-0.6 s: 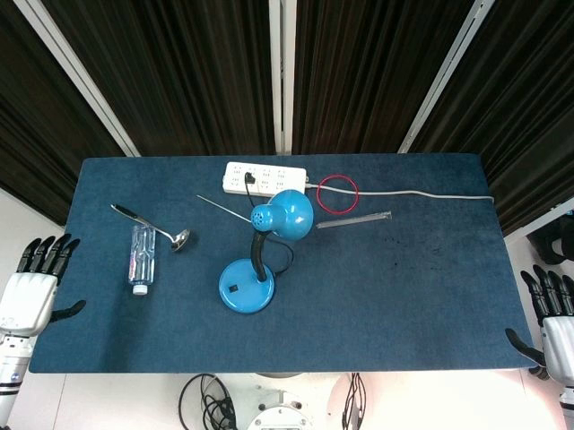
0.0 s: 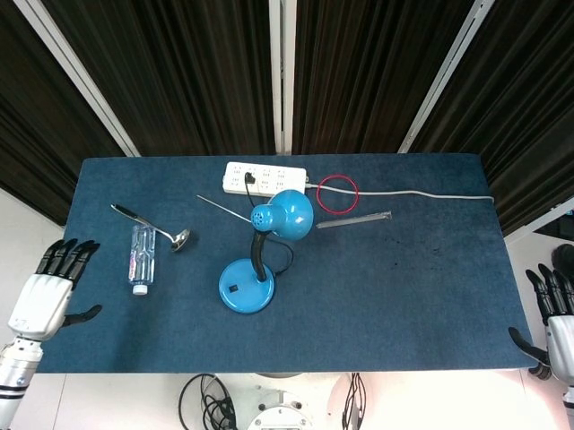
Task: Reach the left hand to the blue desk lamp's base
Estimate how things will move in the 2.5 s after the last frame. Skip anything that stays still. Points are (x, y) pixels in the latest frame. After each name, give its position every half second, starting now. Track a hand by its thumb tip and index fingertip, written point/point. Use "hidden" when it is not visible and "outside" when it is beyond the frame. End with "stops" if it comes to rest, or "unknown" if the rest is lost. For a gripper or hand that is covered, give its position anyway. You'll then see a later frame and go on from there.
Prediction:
left robot hand: (100, 306)/(99, 245) (174, 328)/(194, 297) (202, 325)/(228, 294) (206, 319)/(233, 288) stops

